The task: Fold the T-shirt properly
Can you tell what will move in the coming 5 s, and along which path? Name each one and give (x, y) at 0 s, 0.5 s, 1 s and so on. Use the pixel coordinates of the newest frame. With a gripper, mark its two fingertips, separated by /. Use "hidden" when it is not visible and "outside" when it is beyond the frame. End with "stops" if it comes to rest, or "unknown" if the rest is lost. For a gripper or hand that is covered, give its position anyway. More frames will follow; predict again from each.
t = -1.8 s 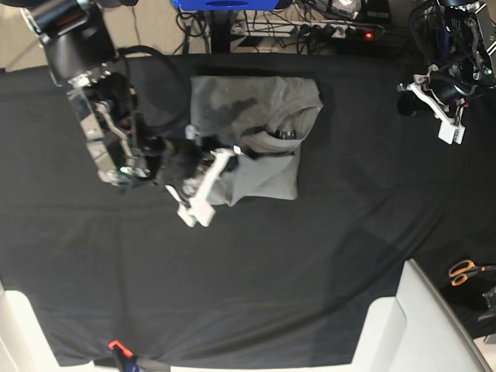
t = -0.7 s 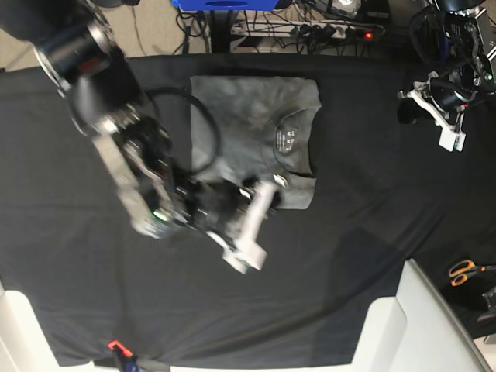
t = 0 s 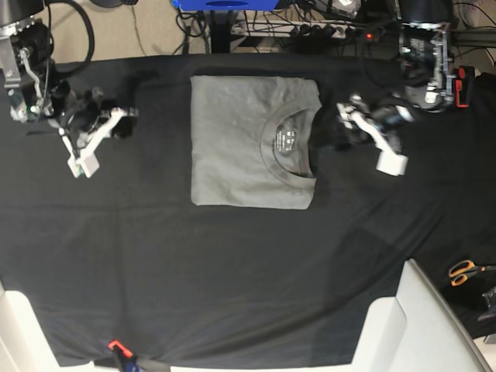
robot's left gripper: (331, 150)/(316, 149) (304, 141)/(287, 139) (306, 142)/(289, 140) (287, 144)/(270, 143) (316, 150)/(298, 149) (322, 151)/(291, 149) (303, 152)/(274, 152) (290, 152)/(262, 151) (283, 150)/(266, 151) (266, 152)/(264, 152) (276, 140)/(273, 139)
robot's right gripper: (128, 139)/(128, 139) (136, 124)/(136, 124) (136, 124)/(136, 124) (137, 124)/(136, 124) (136, 124)/(136, 124) (133, 117)/(133, 117) (134, 118)/(133, 118) (134, 118)/(133, 118) (134, 118)/(133, 118) (122, 126)/(122, 126) (124, 125)/(123, 125)

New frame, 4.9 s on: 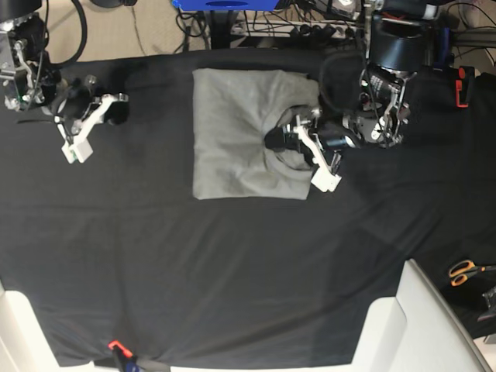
gray T-shirt: (253, 134) (257, 147) (257, 157) (244, 161) (233, 164) stops
robot's left gripper: (274, 144)/(271, 144) (273, 157)/(271, 155) (267, 179)/(265, 175) (231, 183)/(231, 178) (225, 181)/(225, 177) (222, 182)/(222, 178) (221, 195)/(221, 171) (222, 249)/(220, 205) (256, 185)/(256, 185) (260, 135)/(260, 135) (269, 134)/(269, 134)
robot's right gripper: (123, 124)/(123, 124) (134, 126)/(133, 126) (138, 132)/(138, 133) (126, 144)/(126, 144) (126, 143)/(126, 143) (123, 143)/(123, 143) (123, 143)/(123, 143) (124, 142)/(123, 142) (123, 141)/(123, 141) (123, 135)/(122, 135) (124, 132)/(124, 132)

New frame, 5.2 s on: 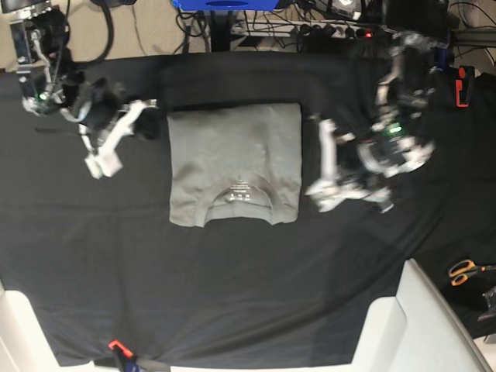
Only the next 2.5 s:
robot's left gripper: (318, 174)/(318, 174) (395, 79)/(395, 79) (393, 83)/(392, 83) (380, 75)/(380, 75) (368, 10)/(368, 10) outside
robot's right gripper: (154, 141)/(153, 141) (190, 146)/(190, 146) (174, 134)/(174, 134) (125, 138)/(125, 138) (139, 30)/(139, 30) outside

